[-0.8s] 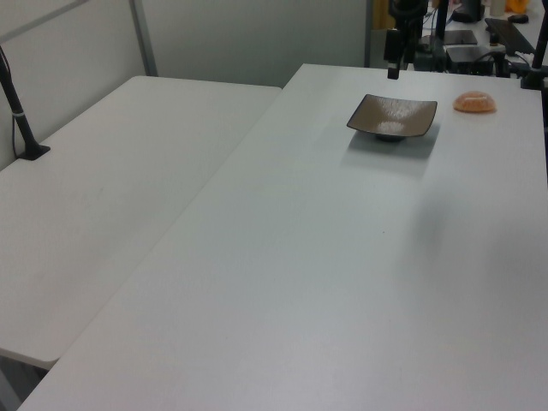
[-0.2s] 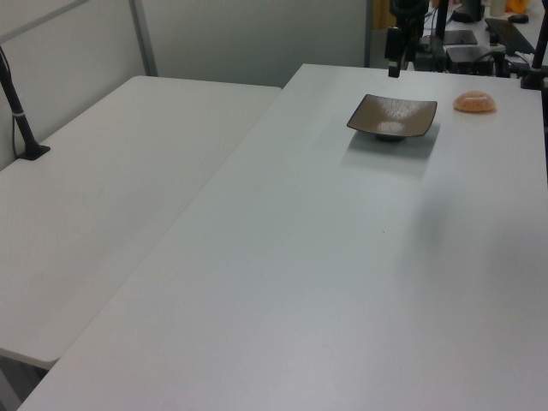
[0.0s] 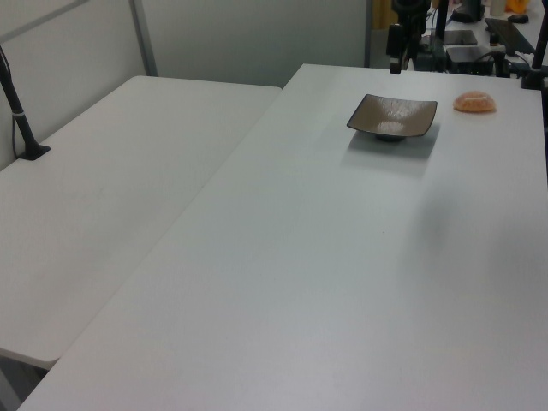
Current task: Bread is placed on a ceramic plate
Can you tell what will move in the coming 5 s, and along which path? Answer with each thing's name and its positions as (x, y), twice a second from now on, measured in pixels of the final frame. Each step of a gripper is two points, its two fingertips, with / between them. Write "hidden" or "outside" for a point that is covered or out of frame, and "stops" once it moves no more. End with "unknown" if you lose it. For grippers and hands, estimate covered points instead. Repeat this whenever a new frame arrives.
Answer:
bread roll: (474, 102) (474, 102) (474, 102) (474, 102) (474, 102) (474, 102) (474, 102) (474, 102) (474, 99) (458, 82) (431, 74)
gripper: (411, 58)/(396, 73) (421, 46)/(406, 60) (440, 32)/(431, 48) (465, 27)/(461, 43) (462, 52)/(458, 70) (477, 66)/(475, 85) (470, 85)/(469, 105) (471, 95)/(471, 111) (472, 96)/(472, 106) (467, 75)/(465, 85) (433, 67)/(428, 75)

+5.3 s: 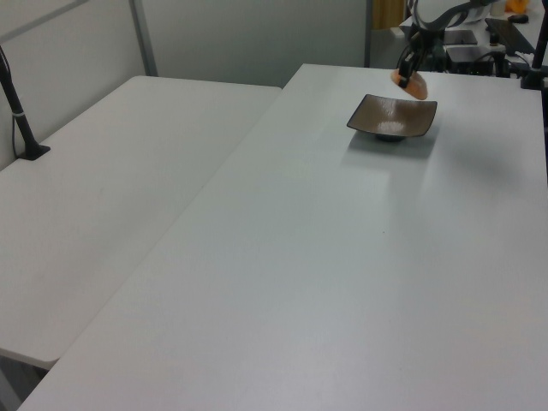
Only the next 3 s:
bread roll: (409, 84) (394, 104) (393, 116) stops
gripper: (410, 80)/(403, 86) (396, 96)/(386, 103) (399, 95)/(384, 106) (402, 83)/(386, 94) (421, 59)/(408, 70) (421, 57)/(407, 71) (417, 74)/(407, 91)

